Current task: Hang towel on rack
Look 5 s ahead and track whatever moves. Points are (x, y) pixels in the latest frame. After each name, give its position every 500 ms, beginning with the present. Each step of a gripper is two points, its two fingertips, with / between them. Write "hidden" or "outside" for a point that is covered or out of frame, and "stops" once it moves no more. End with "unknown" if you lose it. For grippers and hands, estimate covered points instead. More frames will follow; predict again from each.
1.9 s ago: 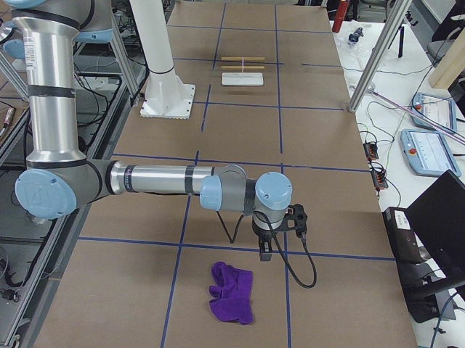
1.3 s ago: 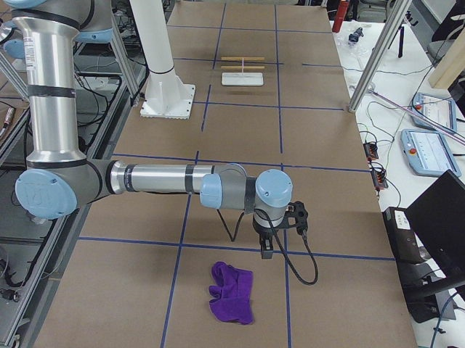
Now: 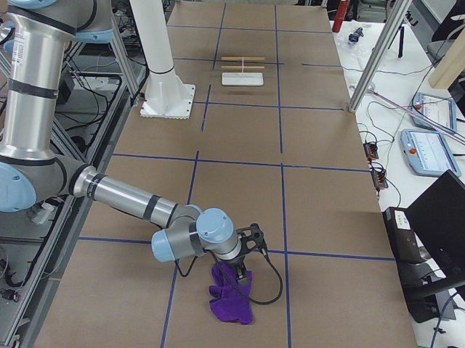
purple towel: (232, 294) (232, 294) (232, 294) (232, 295) (232, 295) (238, 282) (266, 222) (282, 166) (275, 128) (268, 89) (264, 77)
robot's left gripper: outside outside outside outside outside outside outside outside (279, 8)/(277, 10) (277, 28)/(282, 26) (266, 53)/(274, 51)
robot's right gripper: (238, 255)/(246, 279) (224, 285)/(231, 305) (218, 291)/(225, 308) (217, 296)/(223, 310) (220, 303)/(221, 304) (235, 287)/(236, 287) (269, 223)/(269, 224) (287, 147)/(288, 148) (278, 106)/(278, 106) (266, 77)/(266, 77) (260, 58)/(260, 58)

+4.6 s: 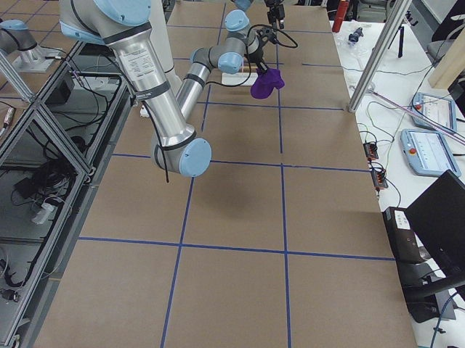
purple towel: (267, 83) (264, 76) (261, 69) (259, 65) (256, 62) (256, 59) (255, 56) (255, 56) (257, 66) (260, 77) (259, 77)
robot's left gripper: (275, 32)/(281, 30) (265, 55)/(273, 53) (259, 61)/(268, 59) (258, 61)/(267, 59) (258, 62)/(267, 60) (258, 62)/(267, 60) (258, 62)/(267, 60) (261, 62)/(265, 62) (263, 62)/(264, 62) (266, 61)/(266, 61) (266, 56)/(266, 56)
robot's right gripper: (264, 73)/(265, 73) (259, 57)/(259, 57) (258, 55)/(259, 55) (257, 54)/(257, 54) (254, 50)/(254, 50) (251, 45)/(251, 45) (251, 44)/(251, 44) (251, 45)/(251, 45) (249, 47)/(251, 48) (240, 56)/(250, 65) (248, 86)/(257, 98)

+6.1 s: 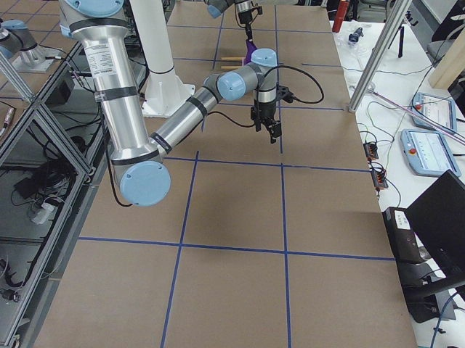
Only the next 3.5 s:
purple towel: (252, 62) (254, 65) (255, 68) stops
robot's left gripper: (251, 46)/(251, 46) (252, 42)/(250, 45) (261, 20)/(257, 26) (261, 1)/(258, 7) outside stops
robot's right gripper: (259, 132)/(273, 143) (258, 145)/(270, 157) (259, 190)/(268, 209) (250, 215)/(253, 239) (248, 219)/(251, 244) stops

